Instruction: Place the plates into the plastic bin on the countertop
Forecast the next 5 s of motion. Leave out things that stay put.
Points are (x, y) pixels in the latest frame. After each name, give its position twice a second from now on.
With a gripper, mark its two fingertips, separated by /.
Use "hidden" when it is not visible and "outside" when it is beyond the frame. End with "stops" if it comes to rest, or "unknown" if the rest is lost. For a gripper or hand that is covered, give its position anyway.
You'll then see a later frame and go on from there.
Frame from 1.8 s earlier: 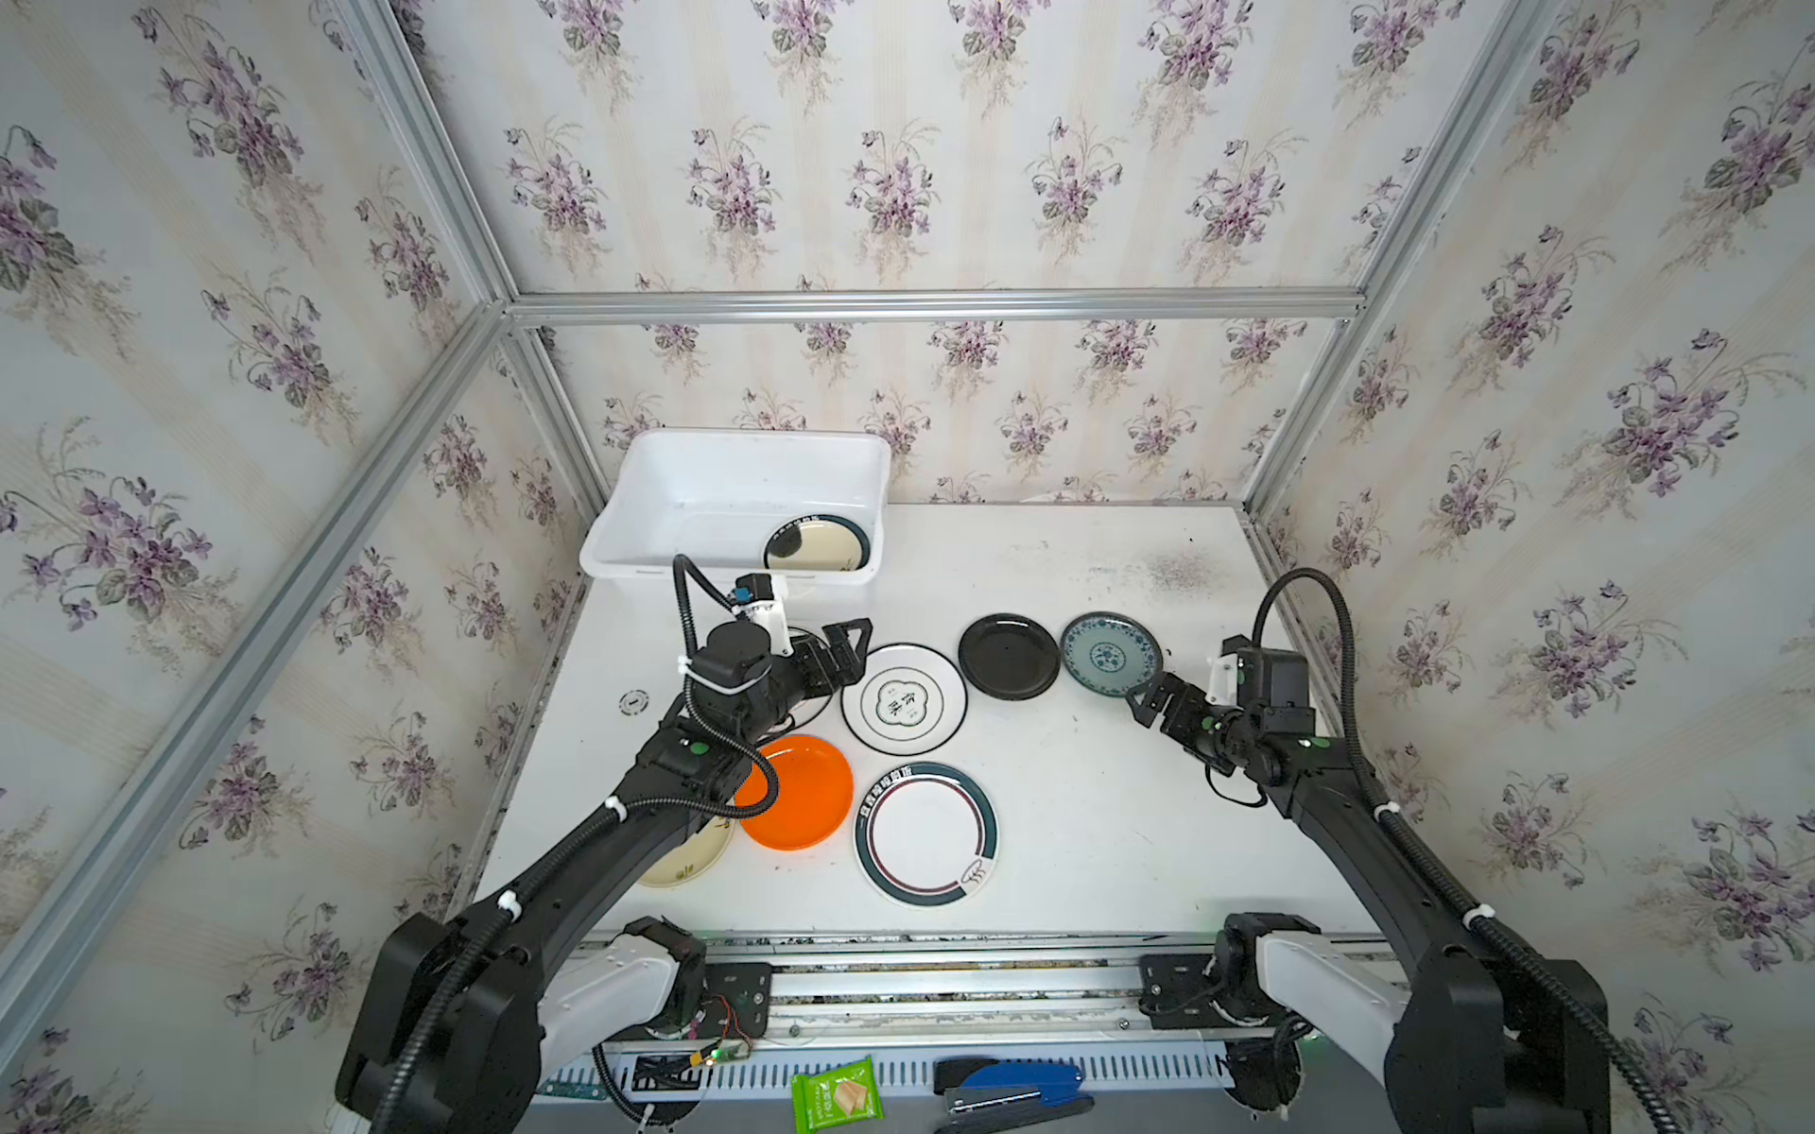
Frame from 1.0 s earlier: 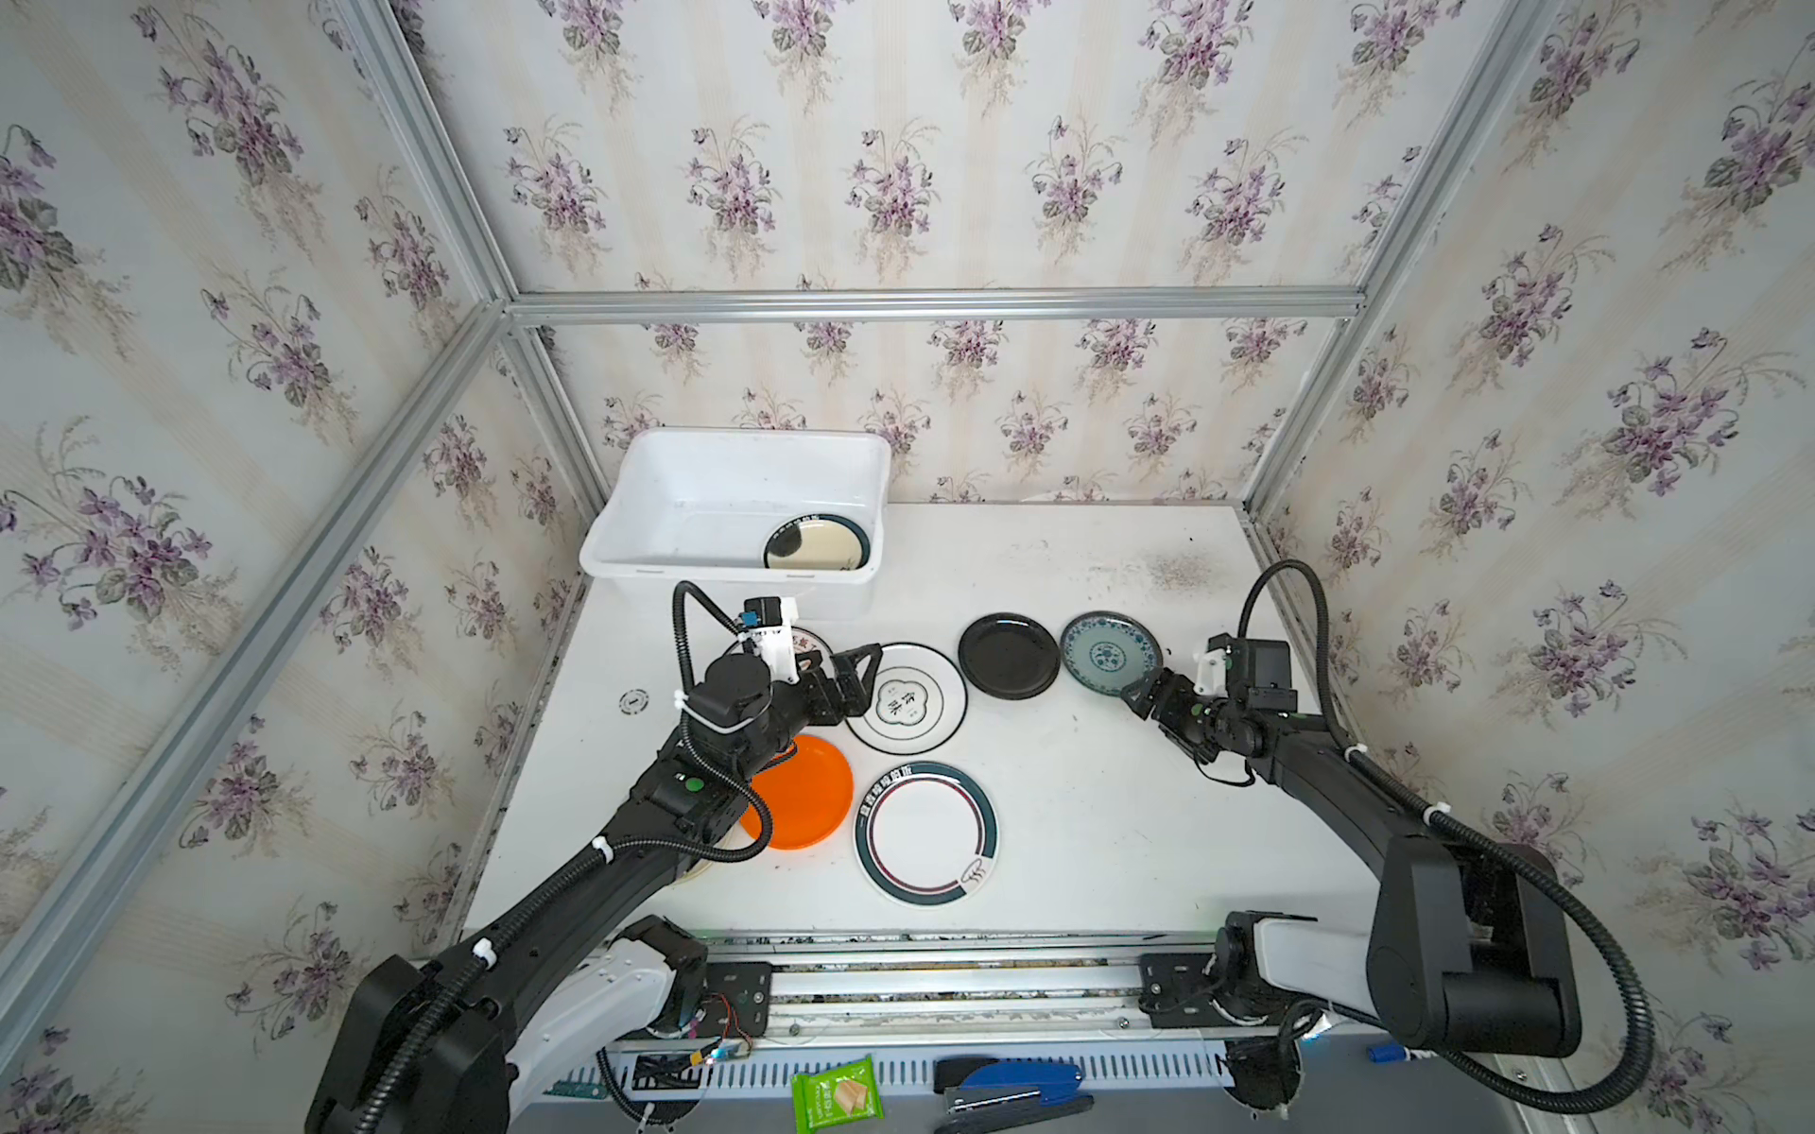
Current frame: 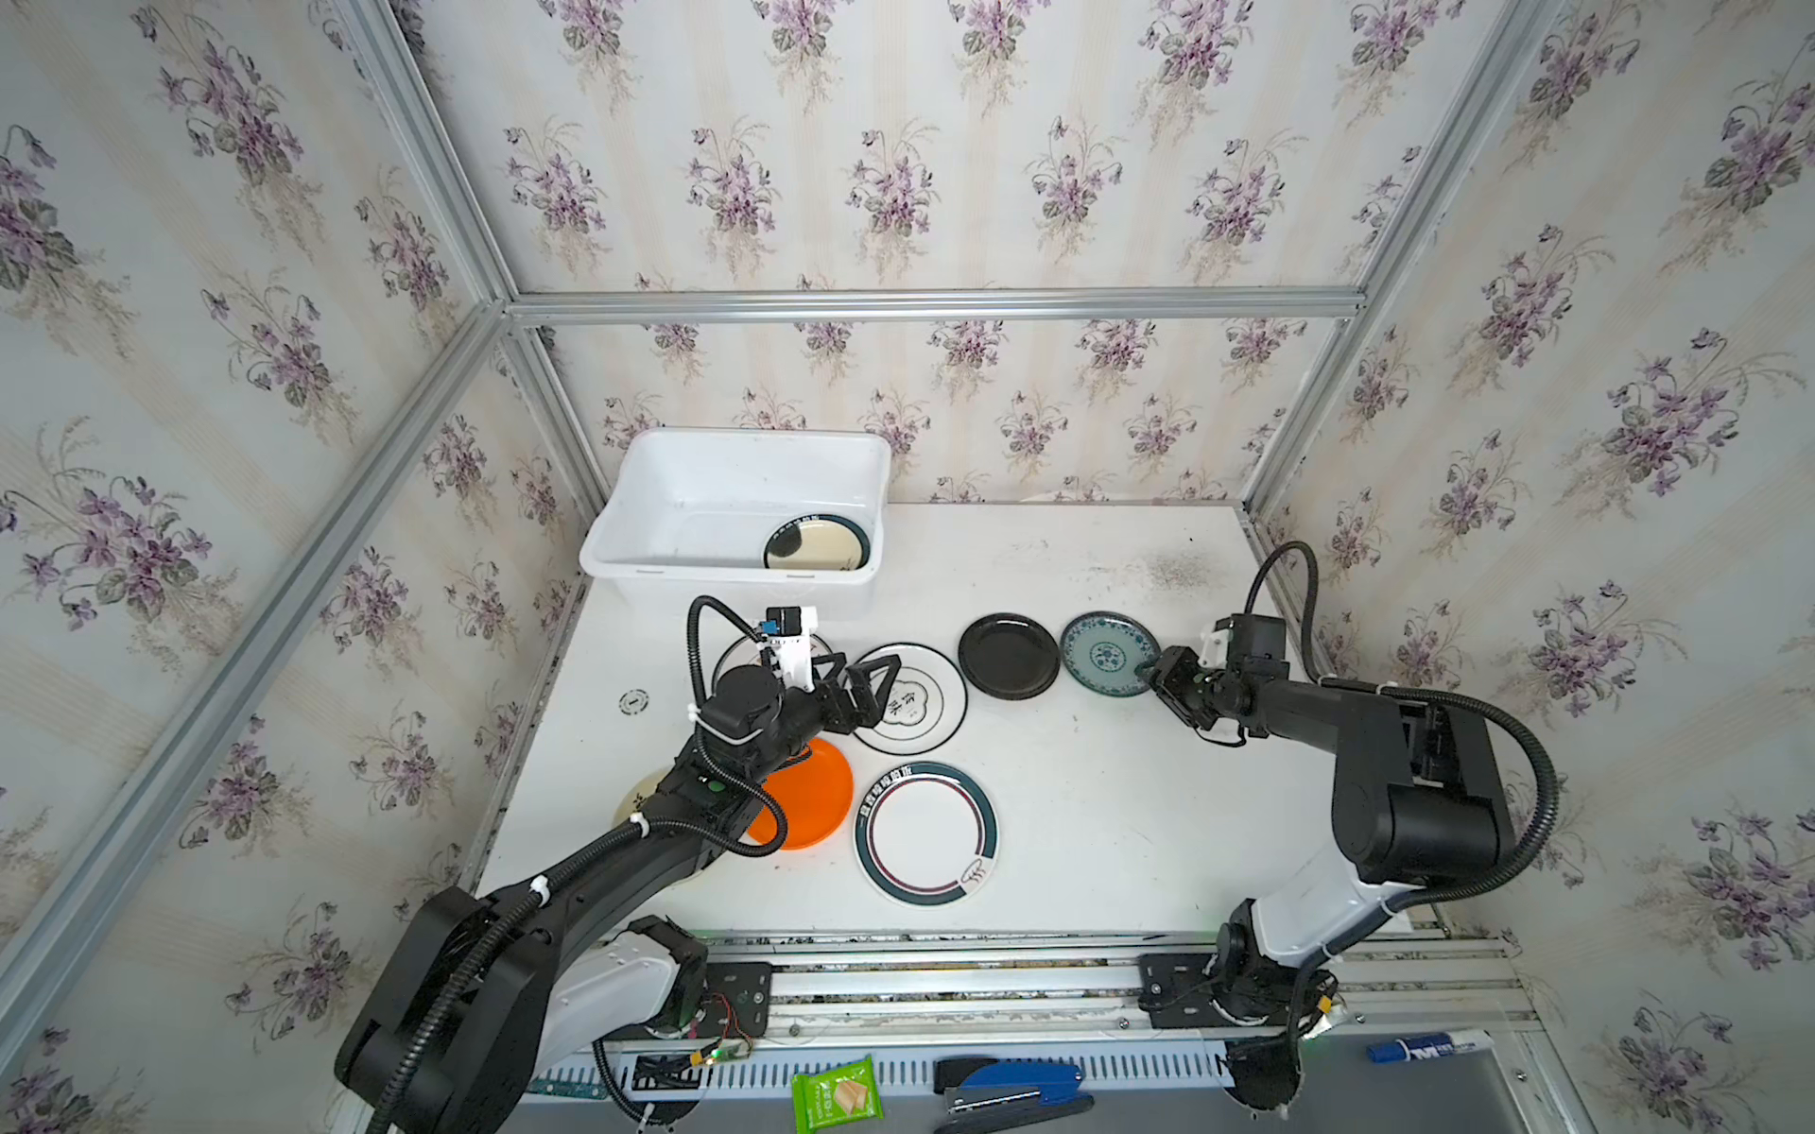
teal patterned plate: (1112, 652) (1112, 652) (1117, 646) (1139, 651) (1136, 641) (1048, 656) (1000, 664) (972, 670) (948, 674) (936, 672) (927, 672)
robot's left gripper: (848, 657)/(898, 662) (855, 664)/(905, 670) (857, 664)/(907, 671) (854, 667)/(905, 671) (862, 681)/(912, 683) (873, 683)/(921, 687) (879, 684)/(924, 688) (887, 685)/(923, 689) (903, 689)/(918, 690) (899, 680)/(904, 680) (889, 681)/(892, 681)
robot's right gripper: (1137, 669)/(1159, 692) (1146, 663)/(1156, 675) (1159, 668)/(1162, 671) (1183, 672)/(1186, 676) (1183, 660)/(1187, 664) (1087, 663)/(1091, 665) (1052, 660)/(1056, 661) (1012, 663)/(1016, 663) (999, 665)/(1002, 665) (991, 664)/(994, 665) (974, 657)/(1001, 660)

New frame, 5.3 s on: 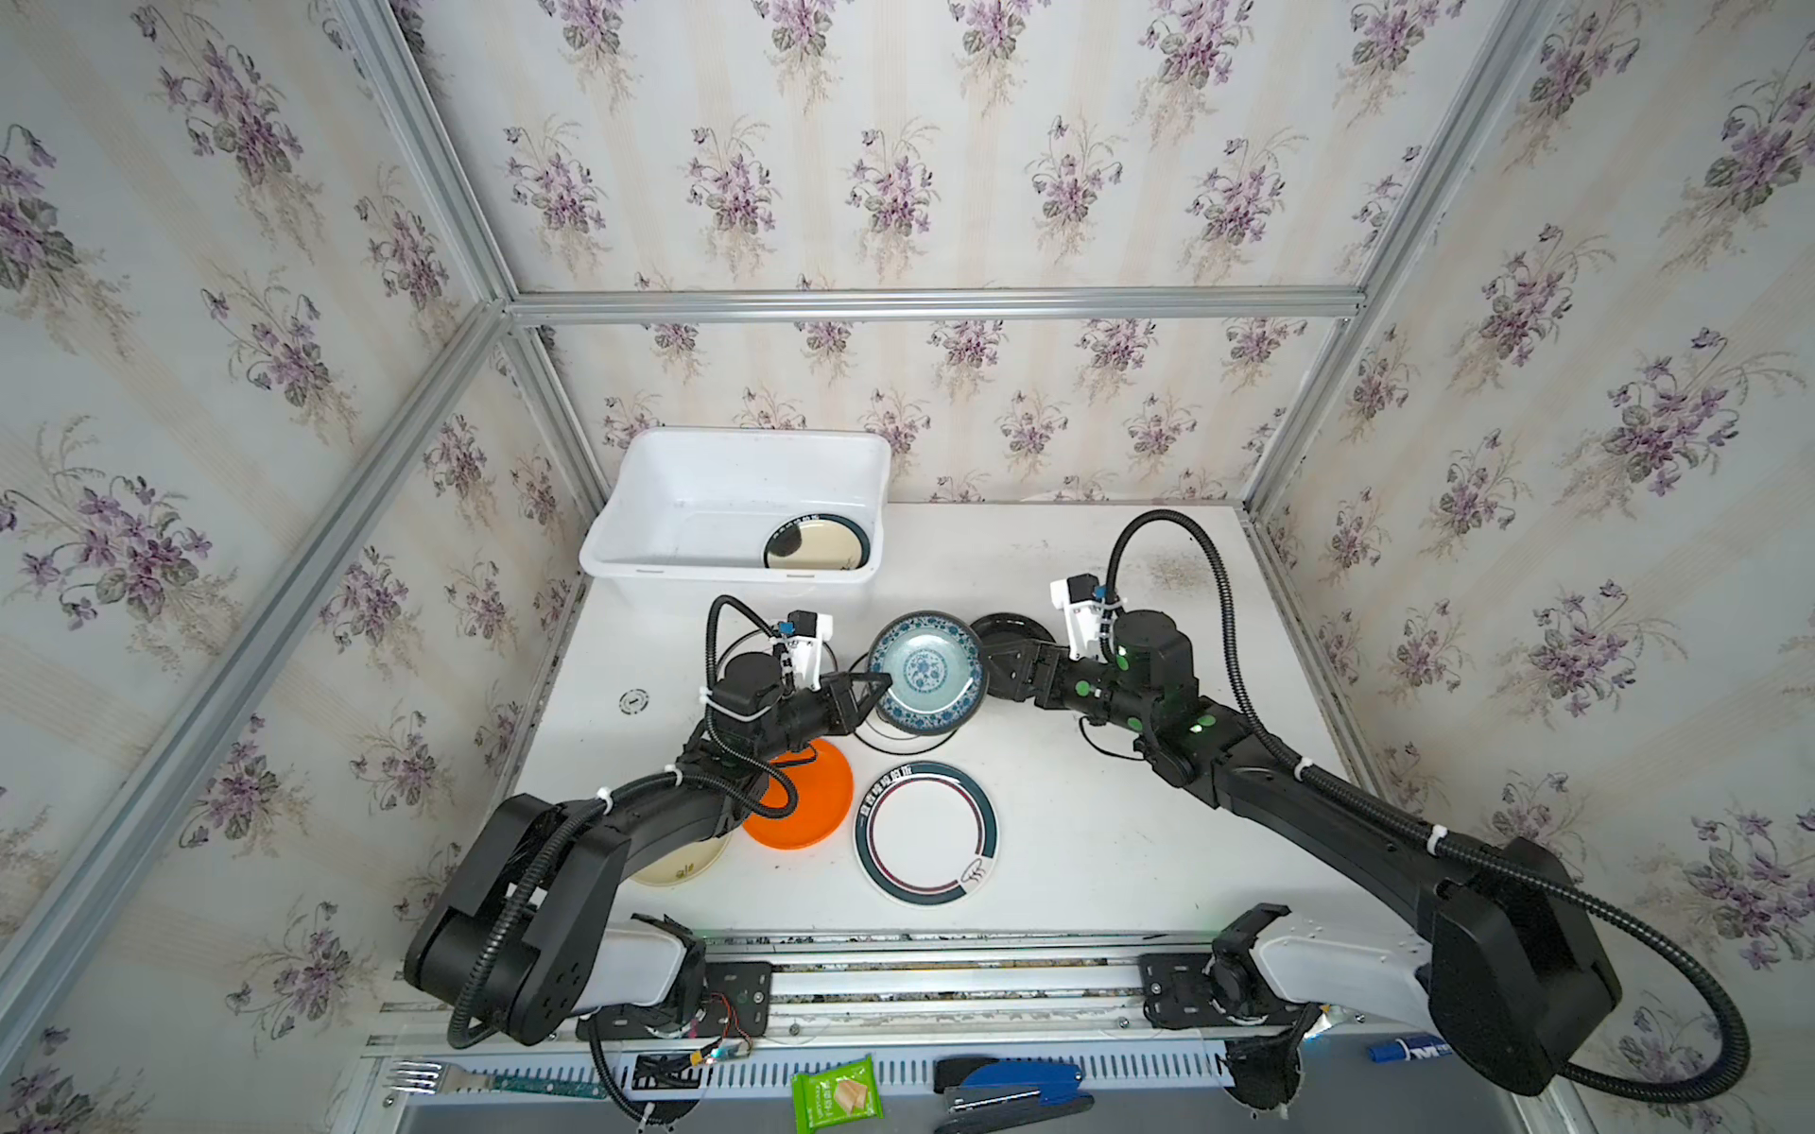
teal patterned plate: (927, 672) (904, 660) (867, 609) (818, 523) (793, 477) (811, 510) (817, 530) stops
robot's left gripper: (888, 681)/(890, 681) (873, 669)/(875, 670) (825, 635)/(828, 635) (770, 526)/(774, 525) (765, 484)/(769, 482) (782, 514)/(786, 512) (793, 538)/(796, 537) (788, 545)/(794, 543) (788, 547)/(805, 543) (774, 539)/(830, 526) (768, 526)/(827, 513)
robot's right gripper: (980, 654)/(1011, 658) (996, 658)/(1039, 657) (1006, 676)/(1049, 669) (1013, 684)/(1055, 674) (1021, 687)/(1066, 678) (1023, 698)/(1070, 690) (1023, 699)/(1071, 692) (1024, 704)/(1074, 699) (1025, 705)/(1075, 700) (1027, 702)/(1079, 697) (1036, 703)/(1091, 701)

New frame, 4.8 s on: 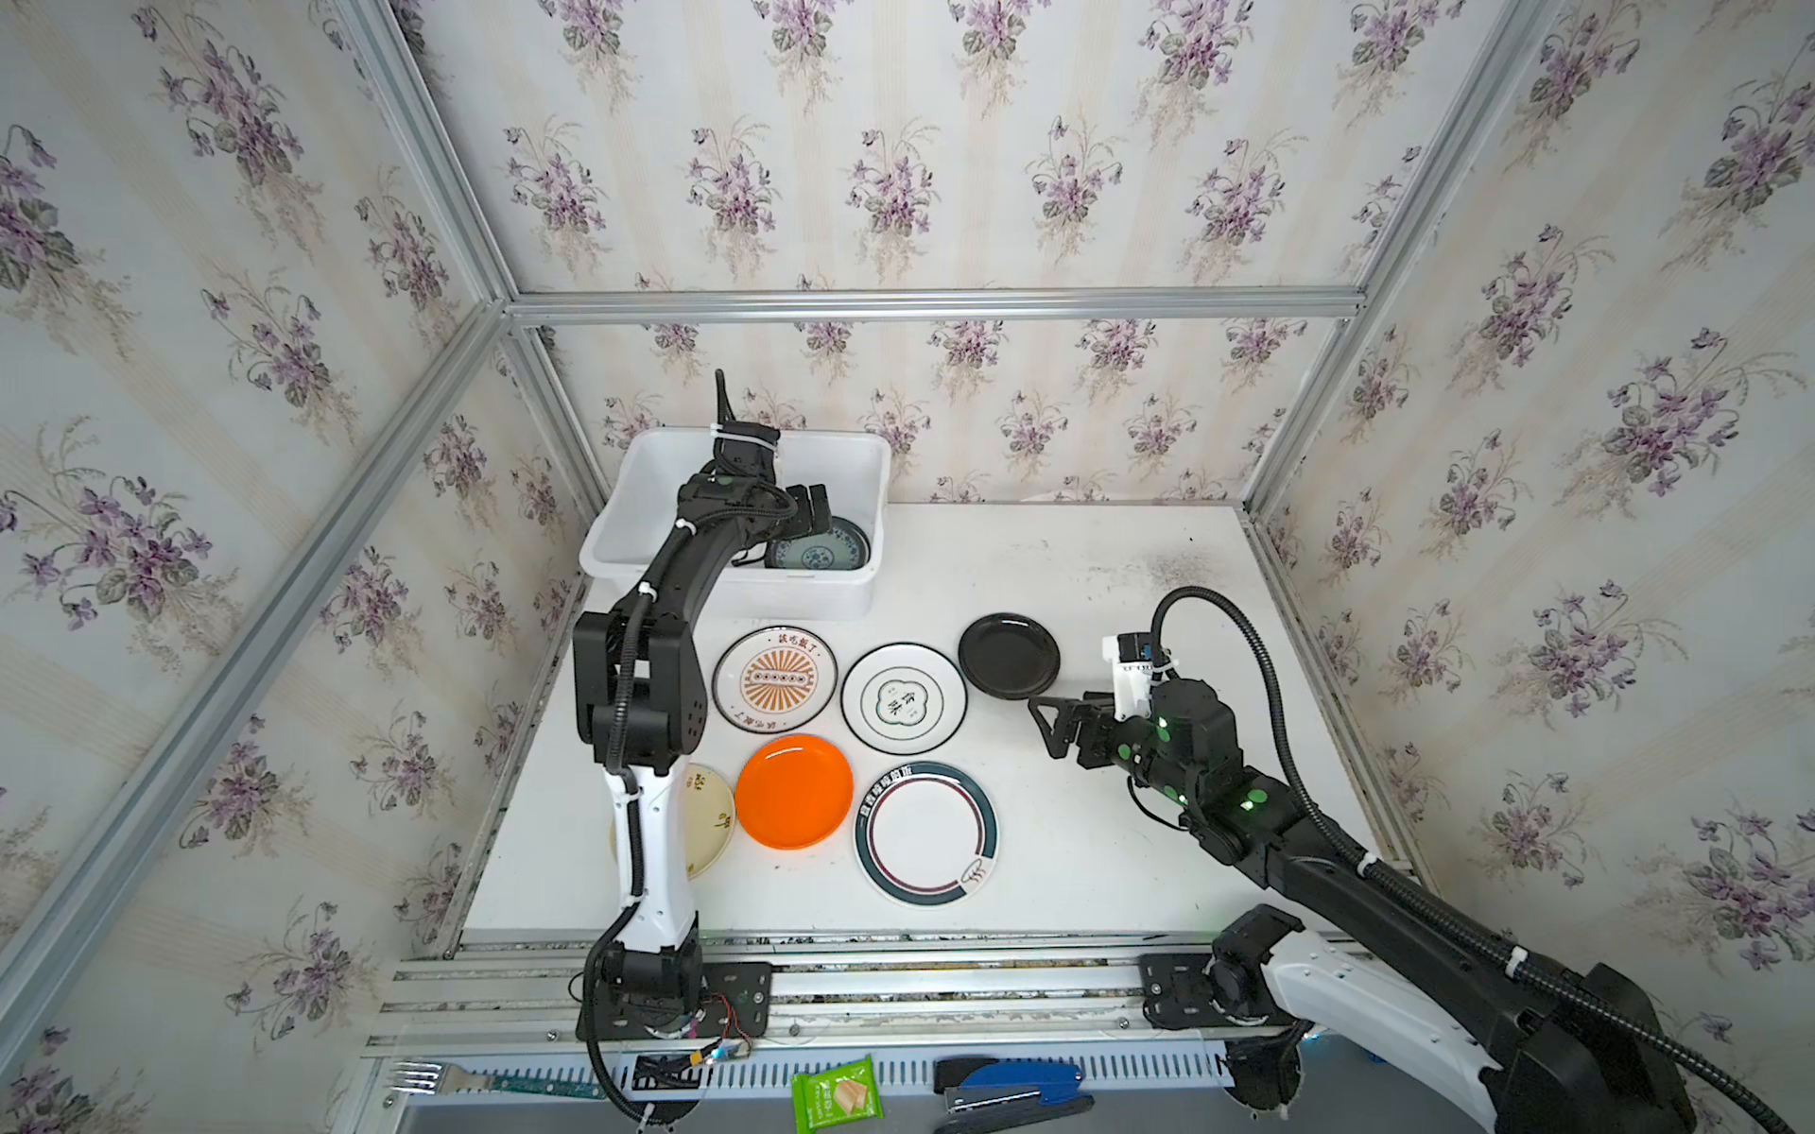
robot's left gripper: (772, 528)/(829, 515) (778, 518)/(841, 507) (786, 571)/(852, 561) (794, 619)/(857, 611) (819, 620)/(877, 614) stops
robot's right gripper: (1030, 701)/(1084, 697) (1042, 703)/(1099, 706) (1042, 688)/(1092, 706) (1031, 675)/(1073, 695) (1030, 679)/(1061, 697) (1036, 678)/(1050, 688) (1039, 672)/(1049, 679) (1044, 671)/(1047, 674) (1037, 661)/(1047, 669) (1041, 659)/(1044, 660) (1056, 657)/(1059, 659)

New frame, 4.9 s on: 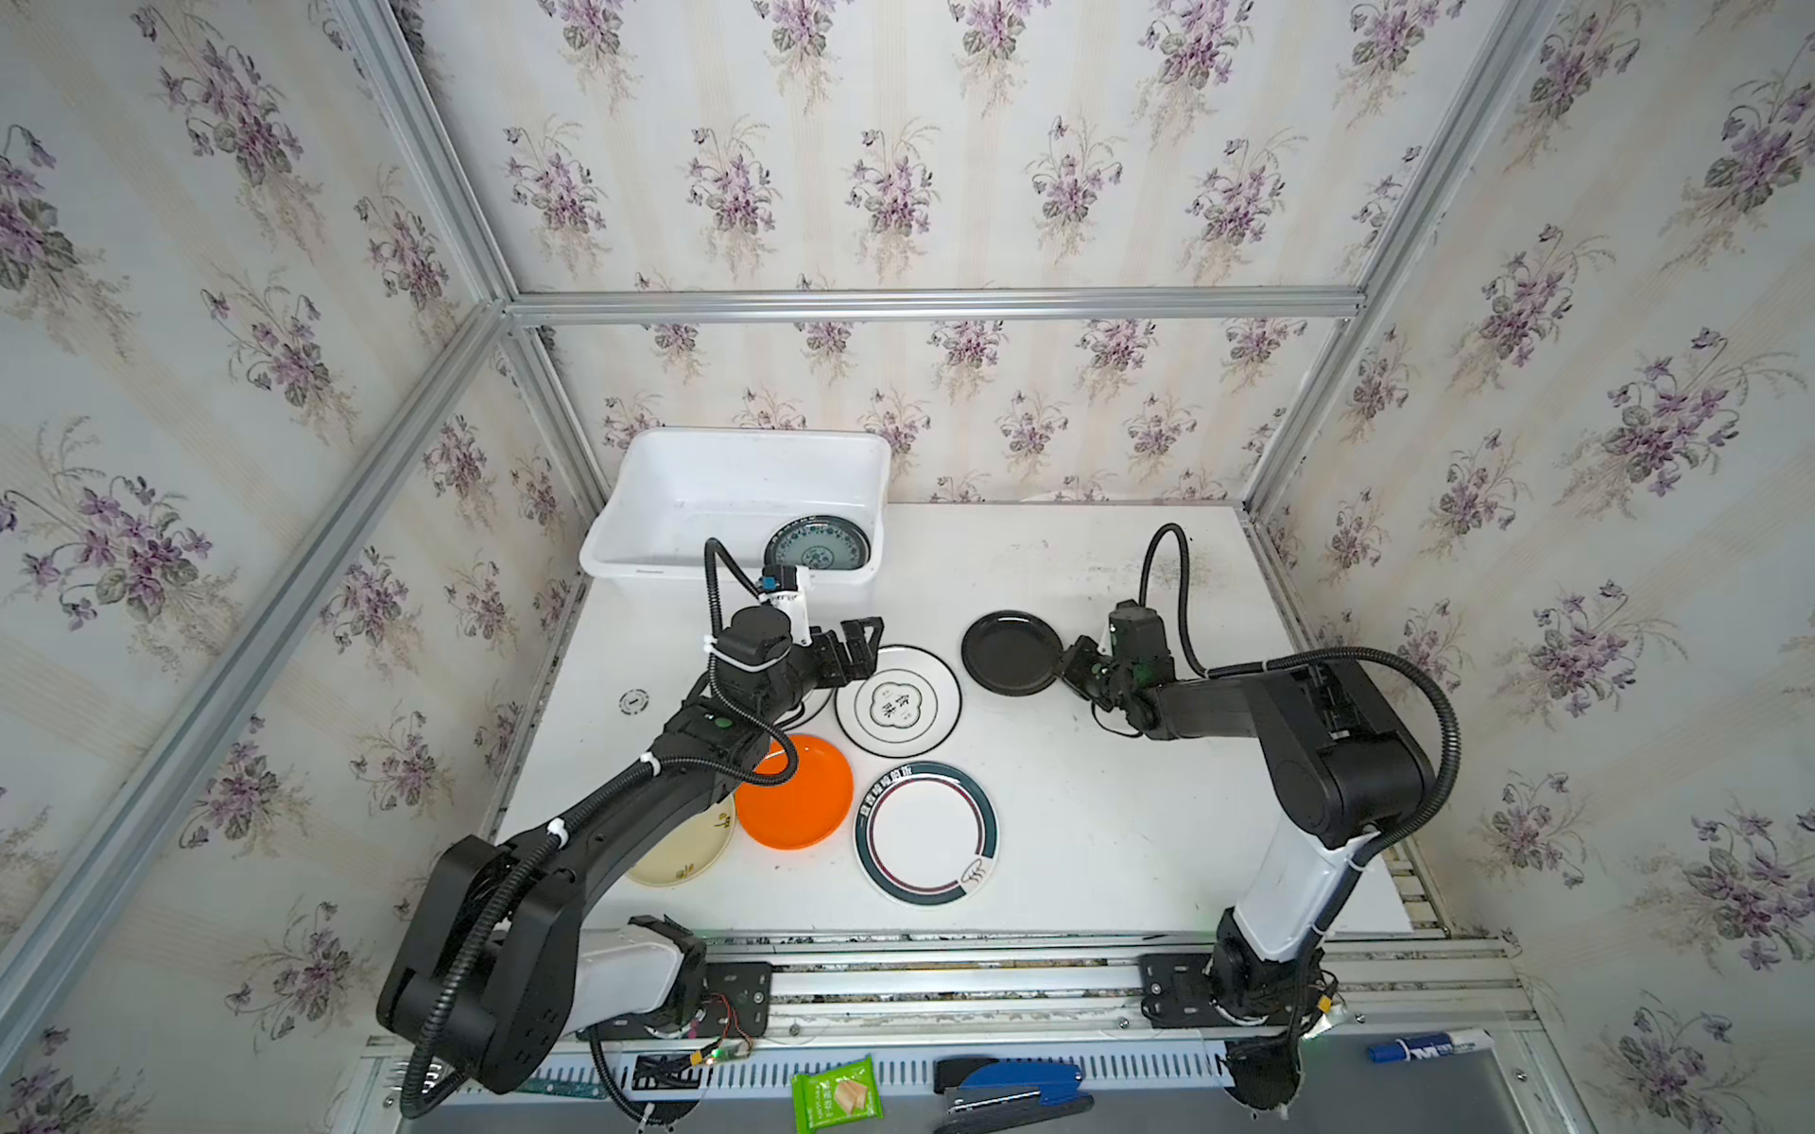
black plate: (1012, 652) (1024, 646) (1033, 639) (1038, 634) (1027, 641) (1014, 644) (1010, 646) (1015, 655) (1010, 652) (985, 620) (922, 556)
robot's left gripper: (823, 630)/(881, 624) (829, 636)/(885, 629) (855, 636)/(910, 631) (894, 636)/(939, 636) (931, 646)/(969, 647) (956, 646)/(982, 646) (973, 645)/(979, 645) (979, 647)/(981, 647) (973, 646)/(976, 646) (963, 621)/(967, 621) (883, 554)/(886, 554)
robot's right gripper: (1054, 658)/(1057, 661) (1069, 651)/(1072, 653) (1085, 638)/(1089, 640) (1089, 634)/(1092, 636) (1076, 642)/(1080, 644) (1061, 642)/(1064, 644) (1057, 646)/(1060, 648) (1043, 638)/(1064, 650) (1043, 631)/(1072, 646) (1062, 649)/(1094, 662) (1076, 664)/(1112, 676)

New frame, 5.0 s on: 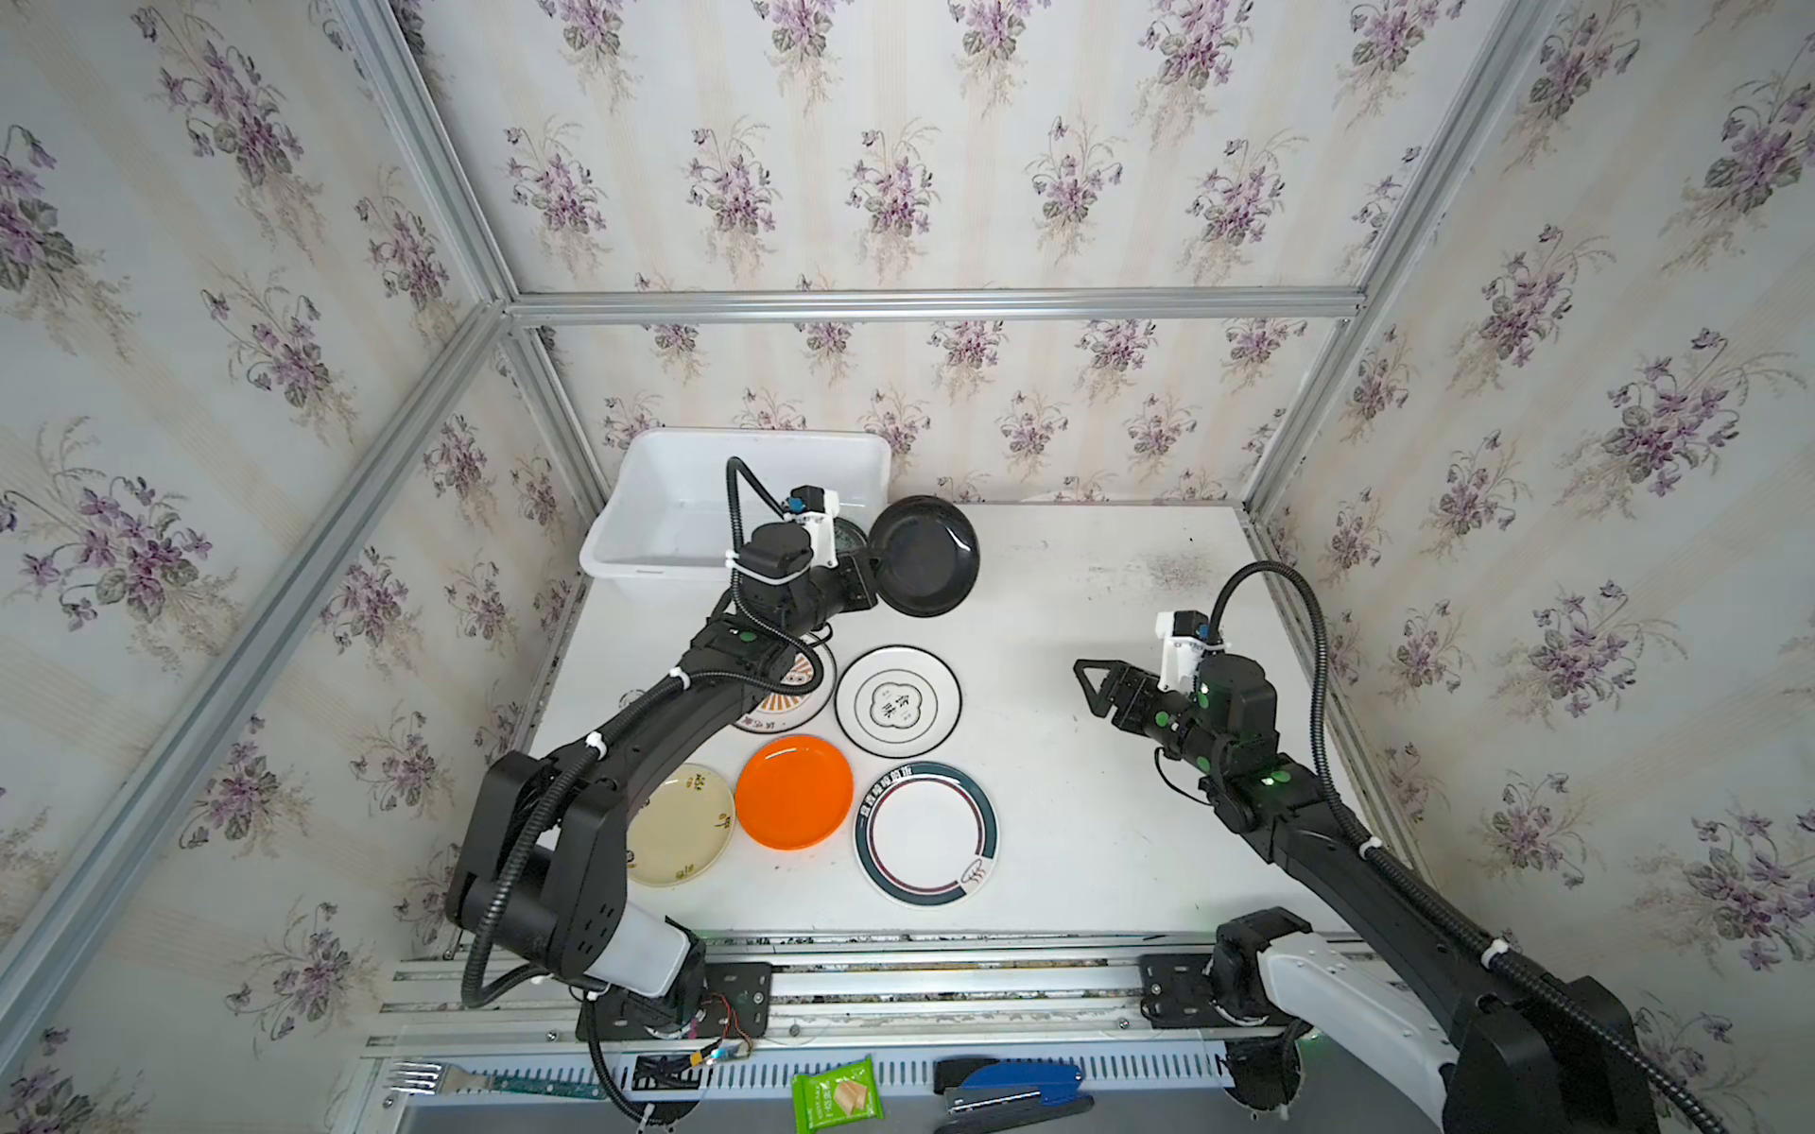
black plate: (922, 556) (817, 490) (794, 507) (794, 527) (797, 537) (817, 544) stops
robot's left gripper: (883, 554)/(886, 554) (782, 498)/(785, 496) (764, 506)/(768, 505) (771, 529)/(775, 528) (777, 536)/(783, 534) (766, 542)/(792, 535) (747, 522)/(807, 507) (713, 558)/(781, 537) (638, 699)/(710, 657) (630, 822)/(696, 767) (651, 849)/(709, 791)

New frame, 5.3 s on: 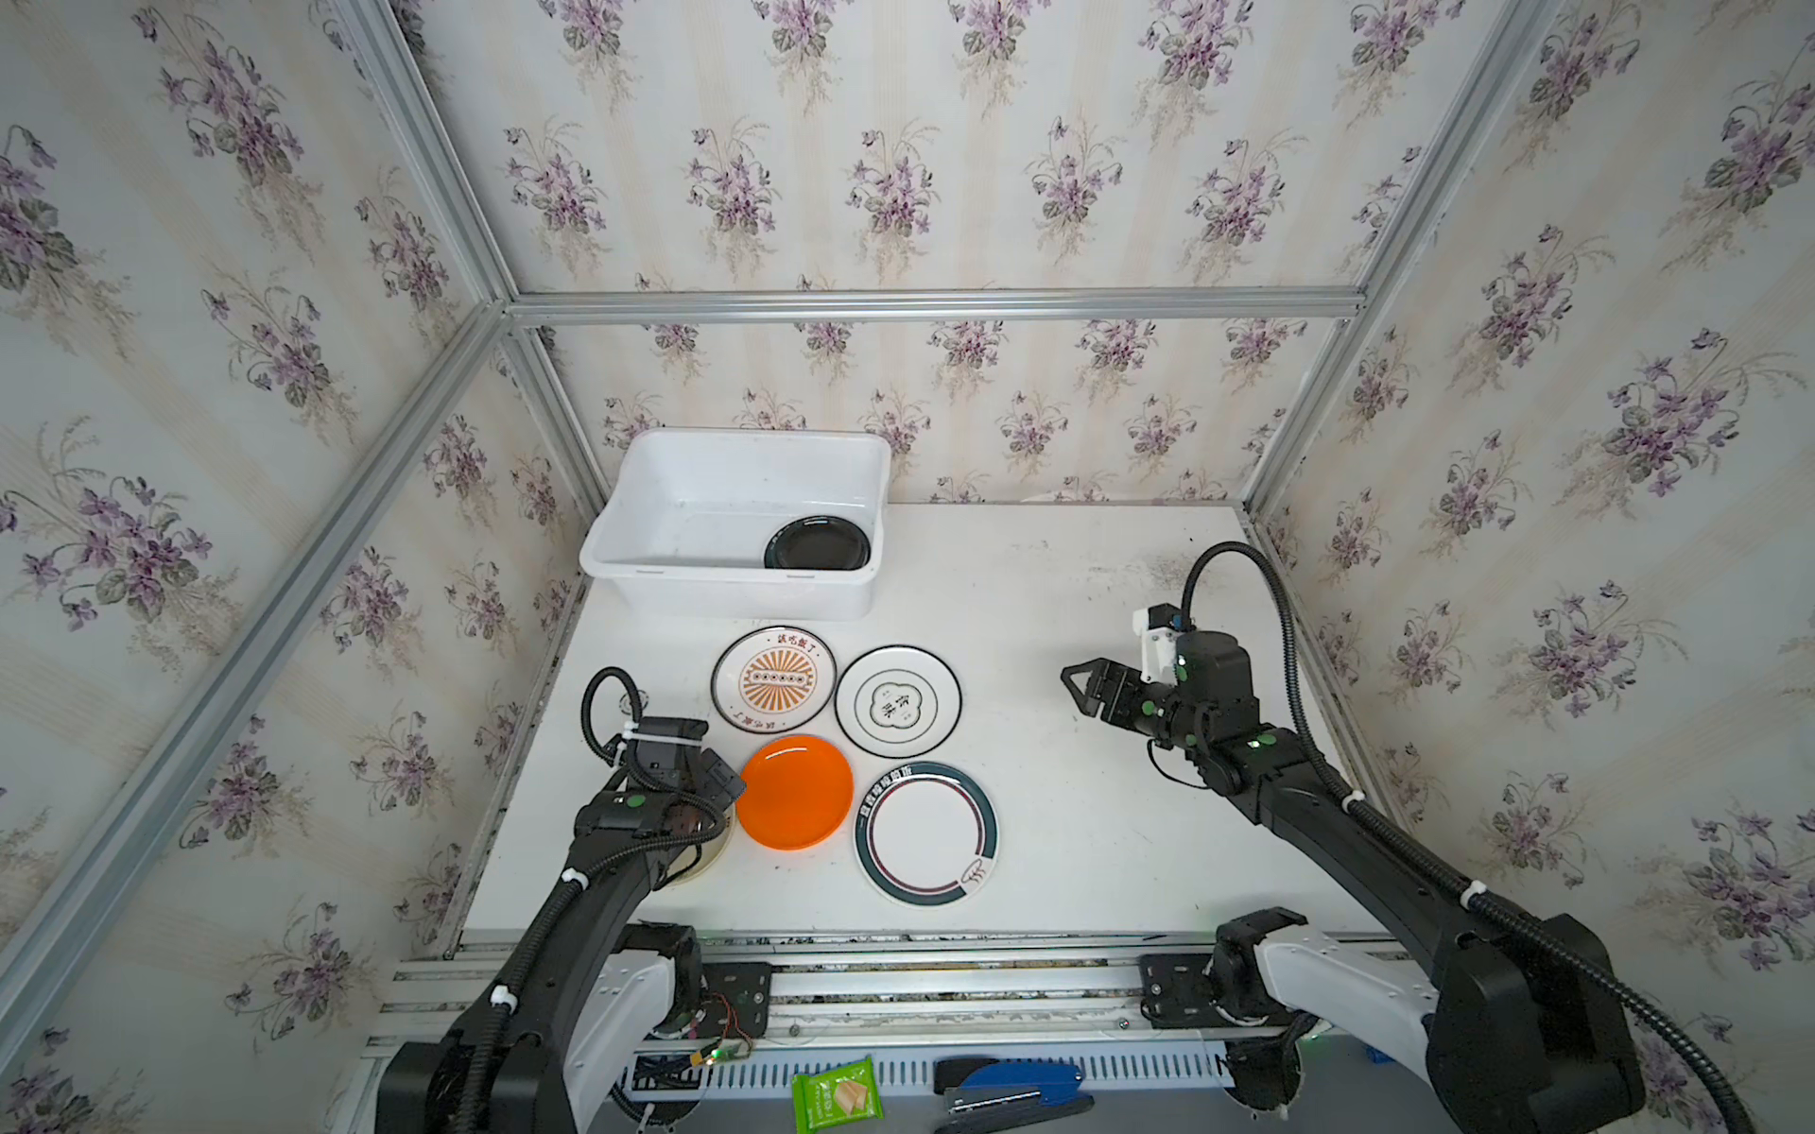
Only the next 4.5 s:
pale yellow plate: (672, 822) (669, 822) (663, 811) (656, 799) (656, 782) (658, 768) stops
robot's left gripper: (666, 839)/(721, 782) (665, 820)/(718, 764) (664, 800)/(714, 744) (669, 771)/(716, 717) (677, 749)/(723, 696) (686, 717)/(733, 669) (645, 793)/(694, 733) (642, 859)/(679, 788) (651, 833)/(673, 786) (649, 823)/(658, 798)
robot's right gripper: (1062, 673)/(1101, 686) (1060, 677)/(1099, 691) (1057, 673)/(1096, 687) (1054, 671)/(1092, 686) (1054, 671)/(1092, 687) (1054, 667)/(1092, 683) (1045, 644)/(1081, 655) stops

